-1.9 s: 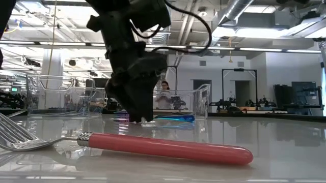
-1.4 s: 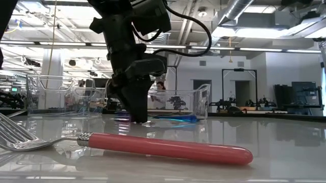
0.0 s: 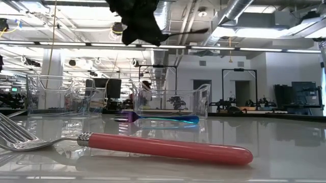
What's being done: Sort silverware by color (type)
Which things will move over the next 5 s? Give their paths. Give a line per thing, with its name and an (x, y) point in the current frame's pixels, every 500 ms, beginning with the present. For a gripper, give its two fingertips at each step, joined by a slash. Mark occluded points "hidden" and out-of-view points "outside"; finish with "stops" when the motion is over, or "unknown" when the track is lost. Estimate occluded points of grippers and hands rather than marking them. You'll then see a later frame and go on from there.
silver fork: (167, 35) hidden hidden hidden hidden hidden hidden hidden hidden (179, 65) (170, 91)
robot's left gripper: (161, 43)/(164, 38) (167, 33)/(170, 27) outside outside outside outside outside outside (134, 6)/outside outside outside
robot's right gripper: outside outside outside outside outside outside outside outside (189, 31)/(189, 31) (179, 72)/(179, 71) (178, 89)/(178, 89)

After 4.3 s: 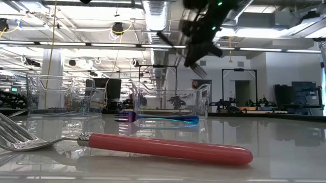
silver fork: (182, 55) (174, 81) (167, 105) (168, 112) stops
iridescent blue and purple fork: (157, 118) (157, 118) (157, 118) (157, 118) (157, 118) (157, 118) (157, 118) (149, 95) (126, 64) (89, 46) (83, 54)
robot's left gripper: outside outside outside (116, 3)/outside (118, 28)/(108, 5) (140, 82)/(132, 75) (139, 120)/(136, 118) (127, 119)/(127, 119) (103, 50)/(103, 50) (84, 44)/(84, 44) (73, 50)/(73, 50)
robot's right gripper: (187, 63)/(187, 63) (176, 85)/(176, 85) (181, 90)/(179, 87) (193, 53)/(196, 53) outside/(236, 12) outside/(269, 6) outside outside/(295, 4) outside/(289, 5) outside/(235, 12) (224, 7)/(226, 22)

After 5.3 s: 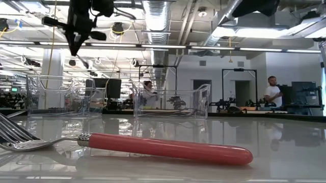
iridescent blue and purple fork: (79, 58) (79, 76) (78, 94) (77, 108) stops
robot's left gripper: (74, 55)/(74, 55) (76, 64)/(76, 64) (78, 73)/(78, 73) (88, 75)/(79, 72) (92, 54)/(85, 49) outside outside outside outside outside outside
robot's right gripper: outside/(233, 16) outside/(243, 9) outside/(263, 8) outside/(263, 9) outside/(245, 9) outside outside outside outside/(102, 31) (77, 78)/(112, 92) (95, 158)/(119, 147)

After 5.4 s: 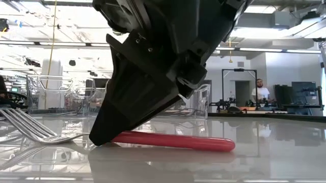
silver fork: (6, 117) (6, 117) (6, 117) (6, 117) (6, 117) (6, 117) (6, 117) (6, 118) (32, 90) (115, 41) (156, 51)
robot's left gripper: outside outside outside outside (62, 15)/(64, 8) (13, 47)/(14, 47) outside outside (15, 107)/(15, 107) (135, 16)/(135, 16) (170, 47)/(170, 47)
robot's right gripper: (125, 171)/(130, 167) (141, 34)/(143, 39) outside outside outside outside outside outside outside/(323, 19) outside/(302, 14) outside/(279, 15)

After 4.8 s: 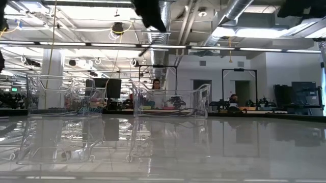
silver fork: (154, 39) (158, 69) (162, 99) (163, 111) stops
iridescent teal-handled utensil: (2, 118) (2, 118) (2, 118) (2, 118) (2, 118) (2, 118) (2, 118) (2, 118) (2, 119) (11, 124) (15, 126)
robot's left gripper: (165, 28)/(165, 28) (162, 76)/(162, 76) (160, 78)/(161, 78) (151, 29)/(151, 24) (44, 8)/outside outside outside outside outside (26, 113)/(27, 108) outside
robot's right gripper: outside/(283, 14) outside/(277, 13) outside/(274, 16) outside/(276, 14) outside/(264, 16) outside/(243, 17) outside/(244, 11) outside/(247, 10) outside/(248, 9) outside/(254, 4) outside/(257, 2)

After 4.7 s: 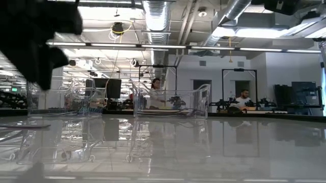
iridescent teal-handled utensil: (15, 126) (15, 126) (15, 126) (43, 67) (86, 39) (82, 63) (77, 98) (75, 108) stops
robot's left gripper: (49, 93)/(48, 85) outside outside (9, 88)/(8, 88) (90, 37)/(90, 37) (84, 59)/(84, 59) (73, 73)/(70, 73) (94, 70)/(88, 67) outside outside outside
robot's right gripper: outside/(254, 3) outside/(259, 10) outside/(252, 8) outside outside outside outside outside outside outside (258, 3)/(258, 4)

